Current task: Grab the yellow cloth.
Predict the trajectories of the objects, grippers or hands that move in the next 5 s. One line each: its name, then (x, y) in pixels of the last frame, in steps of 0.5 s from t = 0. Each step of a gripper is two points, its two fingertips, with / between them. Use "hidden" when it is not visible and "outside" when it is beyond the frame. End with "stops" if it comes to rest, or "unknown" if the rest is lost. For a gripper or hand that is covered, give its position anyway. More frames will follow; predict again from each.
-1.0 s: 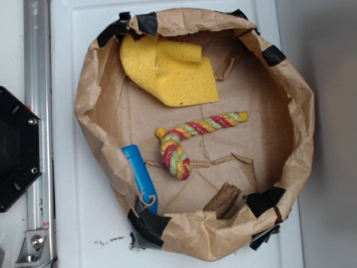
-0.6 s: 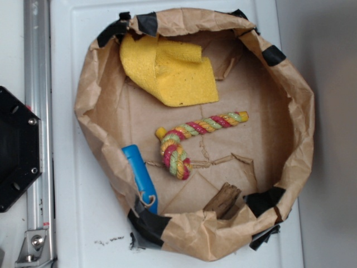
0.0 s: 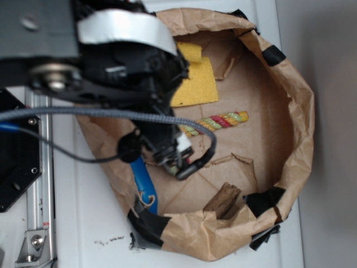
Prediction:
yellow cloth: (169, 70) (169, 70) (166, 69) (166, 70) (167, 71) (176, 84) (191, 104) (178, 101) (167, 99) stops
black robot gripper: (137, 99)/(162, 142) (165, 79)/(187, 112) (152, 59)/(180, 74) (155, 59)/(172, 70) (159, 62)/(167, 67) (165, 73)/(172, 77) (174, 87)/(181, 91) (186, 84)/(198, 90) (166, 75)/(203, 93) (171, 85)/(207, 100) (180, 89)/(216, 107)

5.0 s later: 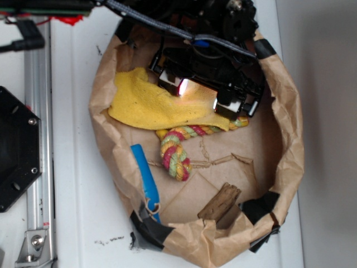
yellow cloth: (168, 99) (166, 100) (166, 99) (165, 98) (165, 98) (165, 98) (165, 98) (163, 98) (162, 99) (162, 98) (180, 113)
black robot gripper: (180, 89)/(216, 107) (193, 94)/(210, 102) (200, 96)/(205, 99) (196, 89)/(201, 91) (193, 74)/(199, 77) (199, 93)/(214, 107) (197, 94)/(214, 125) (195, 101)/(209, 128) (193, 111)/(201, 121) (192, 107)/(198, 114) (209, 116)/(215, 123)

